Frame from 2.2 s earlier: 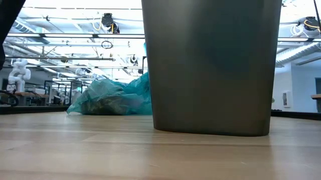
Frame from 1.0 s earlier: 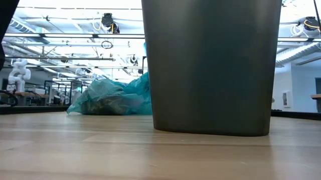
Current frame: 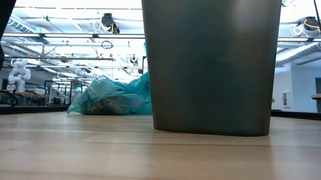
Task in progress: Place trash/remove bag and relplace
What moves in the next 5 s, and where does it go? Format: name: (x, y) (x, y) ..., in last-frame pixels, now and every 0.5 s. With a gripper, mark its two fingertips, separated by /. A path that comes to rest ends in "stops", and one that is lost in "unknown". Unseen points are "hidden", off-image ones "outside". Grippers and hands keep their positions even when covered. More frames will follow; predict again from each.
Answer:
robot's left gripper: outside outside outside outside outside outside (169, 5)/(169, 5) (176, 3)/(176, 3) (176, 3)/(176, 3) (178, 3)/(178, 3) (178, 7)/(178, 7)

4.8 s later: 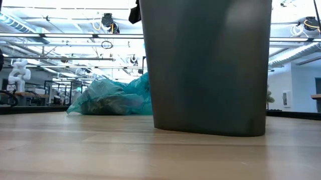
robot's left gripper: (178, 7)/(178, 7) (178, 7)/(178, 7) (178, 8)/(178, 8) (178, 8)/(178, 8) (180, 5)/(180, 5) (181, 4)/(181, 4) outside (168, 6)/(168, 6) (164, 19)/(164, 19) (165, 26)/(165, 26) (164, 34)/(164, 34)
robot's right gripper: outside outside outside outside outside outside outside (249, 4)/(249, 4) (245, 15)/(245, 15) (239, 23)/(239, 23) (247, 21)/(247, 21)

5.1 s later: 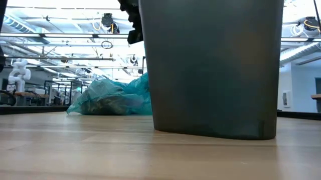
dark gray trash bin: (213, 66) (215, 68) (217, 69) stops
robot's left gripper: (164, 34)/(164, 34) (162, 34)/(162, 34) (168, 21)/(168, 21) outside (160, 21)/(160, 21) (164, 13)/outside (164, 13)/outside outside (164, 8)/outside (165, 18)/(165, 18) (167, 40)/(167, 40)
robot's right gripper: (251, 18)/(251, 18) outside outside outside outside outside outside outside outside outside outside

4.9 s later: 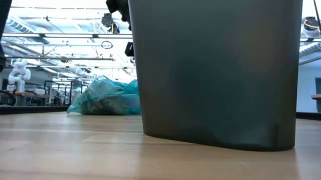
robot's left gripper: (167, 39)/(167, 39) (167, 39)/(167, 39) (167, 39)/(167, 38) (165, 39)/(173, 20) (176, 15)/outside (168, 17)/outside outside outside outside outside outside

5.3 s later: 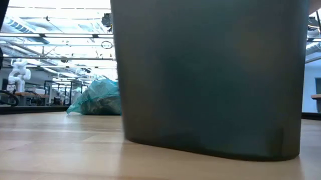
dark gray trash bin: (213, 75) (208, 78) (195, 82) (176, 87) (168, 89) (167, 89) (163, 88) (154, 87) (151, 87) (159, 82) (210, 64)

